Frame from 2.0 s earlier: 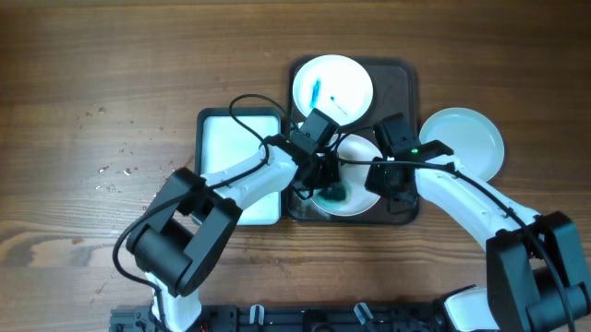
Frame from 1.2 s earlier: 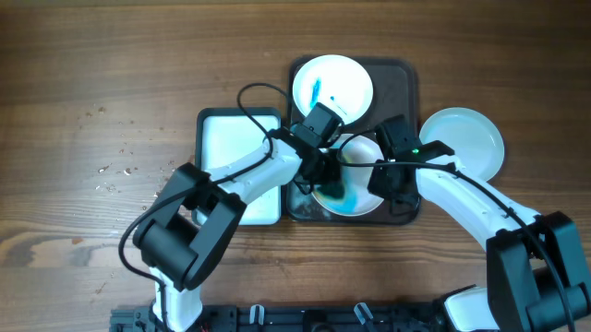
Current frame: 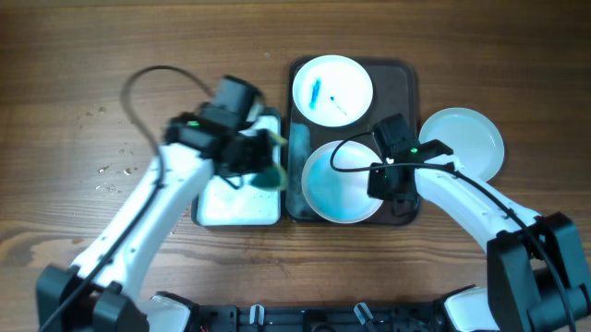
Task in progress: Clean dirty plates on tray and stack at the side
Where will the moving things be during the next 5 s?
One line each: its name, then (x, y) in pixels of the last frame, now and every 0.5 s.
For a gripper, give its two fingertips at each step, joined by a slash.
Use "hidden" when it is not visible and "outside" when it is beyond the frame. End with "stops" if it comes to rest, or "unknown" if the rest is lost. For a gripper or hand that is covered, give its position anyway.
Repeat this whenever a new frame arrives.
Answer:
white plate: (343, 182) (321, 160) (284, 139) (255, 123) (259, 115) (260, 113) (258, 109) hidden hidden hidden (464, 145)
green and yellow sponge: (269, 166) (230, 192) (222, 187) (215, 184) stops
robot's left gripper: (267, 161)/(268, 161) (213, 184)/(237, 173) (160, 172)/(193, 142) (154, 173)/(188, 142) stops
robot's right gripper: (386, 191)/(386, 191) (361, 148)/(362, 148) (292, 110)/(292, 109) (275, 111)/(275, 111) (272, 102)/(273, 102) (266, 105)/(266, 105) (317, 71)/(318, 71) (433, 89)/(433, 89) (515, 162)/(516, 162) (453, 139)/(468, 147) (353, 83)/(387, 78)

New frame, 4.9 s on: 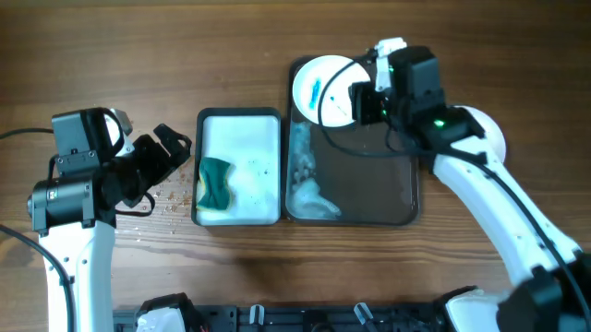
white plate: (332, 90) (335, 98) (338, 105) (339, 141) (340, 170) (340, 170) (340, 170) (340, 170) (337, 167) (335, 165) (329, 164)
green and yellow sponge: (215, 184) (215, 184) (215, 184) (215, 184) (215, 184) (216, 186) (219, 186) (220, 184) (295, 159) (328, 163) (309, 164)
robot's left gripper: (153, 174)/(188, 142) (153, 174)/(188, 142) (153, 174)/(188, 142) (153, 174)/(188, 143) (163, 172)/(197, 142) (200, 189)/(226, 179) (223, 180)/(223, 180) (222, 169)/(222, 169) (296, 132)/(296, 132) (343, 154)/(343, 154) (296, 153)/(296, 153)
robot's right gripper: (352, 89)/(380, 84) (362, 96)/(385, 94) (378, 93)/(378, 93) (385, 181)/(385, 181) (375, 148)/(393, 150) (376, 155)/(394, 154) (374, 158)/(392, 157) (383, 146)/(401, 145) (373, 160)/(375, 159) (373, 159)/(373, 159) (366, 162)/(367, 162)

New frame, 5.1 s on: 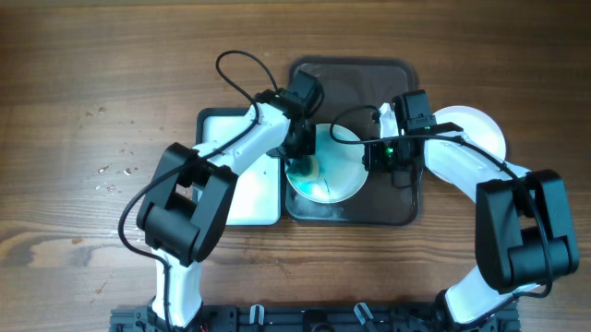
white plate: (328, 163) (334, 167) (327, 164) (330, 164) (337, 169) (331, 165) (345, 163) (313, 161) (259, 131) (259, 137) (257, 132)
green and yellow sponge: (303, 164) (346, 187) (304, 183) (301, 178) (344, 190) (303, 178) (250, 185) (234, 192) (236, 187) hidden hidden
robot's left gripper: (298, 153)/(298, 153) (359, 186)/(359, 186) (312, 182)/(313, 182) (304, 173)/(304, 173) (358, 190)/(359, 190) (294, 170)/(294, 170) (246, 156)/(246, 156) (189, 171)/(228, 152) (143, 170)/(185, 141) stops
robot's right gripper: (366, 162)/(367, 162) (371, 162)/(371, 162) (365, 164)/(366, 164) (367, 164)/(368, 164) (373, 162)/(374, 162) (367, 164)/(368, 164) (392, 156)/(393, 156) (353, 140)/(354, 139) (285, 106)/(285, 106) (269, 114)/(269, 113) (265, 108)/(266, 107)

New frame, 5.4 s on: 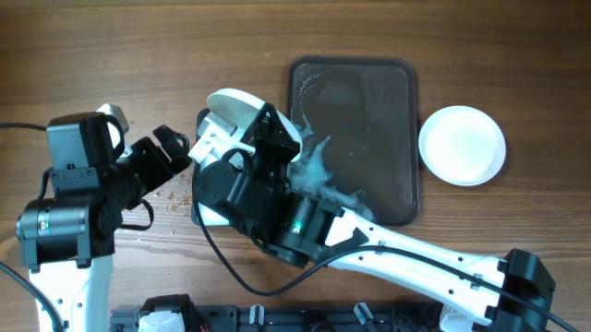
white plate: (255, 127) (301, 117) (348, 106) (394, 96) (436, 132) (462, 154) stops
robot's right gripper: (268, 106)/(269, 106) (267, 110)/(267, 110) (284, 112)/(284, 112) (444, 105)/(445, 105) (497, 169)/(506, 181) (429, 159)/(429, 159) (348, 193)/(382, 213) (439, 161)/(484, 171) (439, 172)/(480, 183) (452, 159)/(466, 175) (446, 160)/(457, 175)

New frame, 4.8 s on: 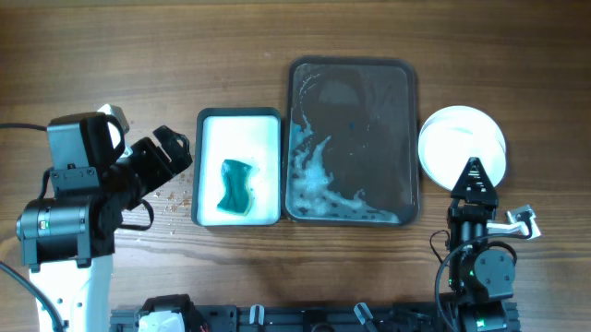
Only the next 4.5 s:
robot's left gripper: (143, 170)/(185, 141) (143, 170)/(185, 141) (143, 170)/(185, 141) (143, 170)/(185, 141) (143, 170)/(185, 141) (143, 170)/(185, 141) (141, 173)/(187, 148) (168, 178)/(210, 179) (181, 177)/(221, 179) (176, 178)/(215, 177)
robot's right gripper: (471, 159)/(469, 177) (395, 182)/(442, 165) (409, 174)/(463, 159) (420, 168)/(482, 155) (406, 178)/(458, 164) stops

